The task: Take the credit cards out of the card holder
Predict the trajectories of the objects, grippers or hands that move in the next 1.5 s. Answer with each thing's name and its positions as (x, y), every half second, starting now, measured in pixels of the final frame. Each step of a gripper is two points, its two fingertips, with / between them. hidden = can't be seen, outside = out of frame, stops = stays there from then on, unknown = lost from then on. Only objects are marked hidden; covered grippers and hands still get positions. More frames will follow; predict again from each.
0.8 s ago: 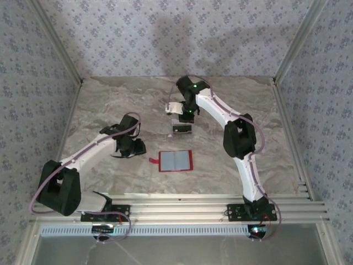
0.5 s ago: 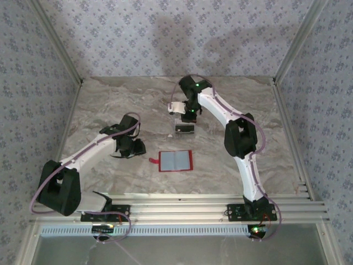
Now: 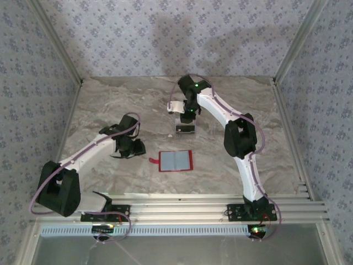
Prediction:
robot's left gripper: (136, 154)/(142, 152) (129, 153)/(147, 149) (115, 137)/(134, 134) (92, 139)/(111, 133)
robot's right gripper: (184, 122)/(184, 117) (191, 125)/(194, 109) (213, 122)/(228, 110) (231, 129)/(250, 127)

